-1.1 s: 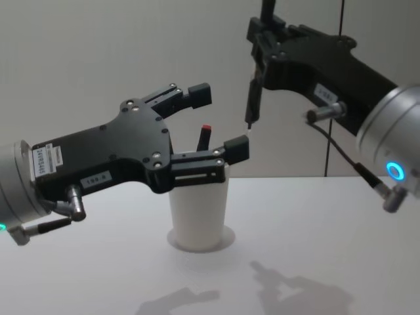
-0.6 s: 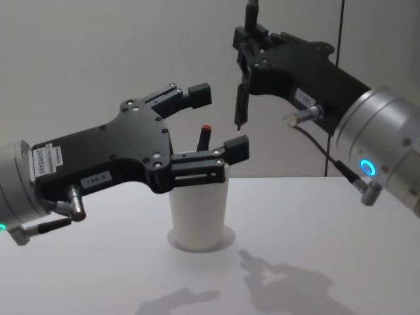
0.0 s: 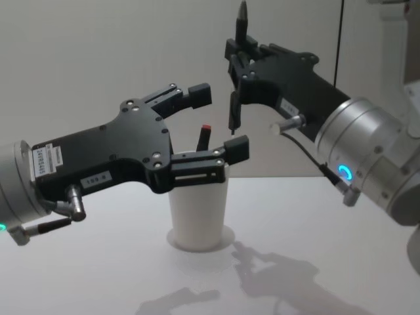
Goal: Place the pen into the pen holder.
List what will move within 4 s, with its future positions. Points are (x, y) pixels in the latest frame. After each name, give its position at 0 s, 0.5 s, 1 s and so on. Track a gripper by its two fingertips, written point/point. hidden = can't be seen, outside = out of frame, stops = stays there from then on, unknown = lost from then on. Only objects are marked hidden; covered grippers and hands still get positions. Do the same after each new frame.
black pen: (238, 68) (222, 92) (207, 169) hidden hidden hidden hidden hidden hidden
right gripper: (230, 47)/(244, 43) (213, 70)/(227, 65) (191, 84)/(216, 77) (175, 86)/(221, 75) (168, 87)/(227, 71) (174, 85)/(234, 70) (195, 79)/(256, 64) (223, 69)/(288, 53) (252, 56)/(320, 43)

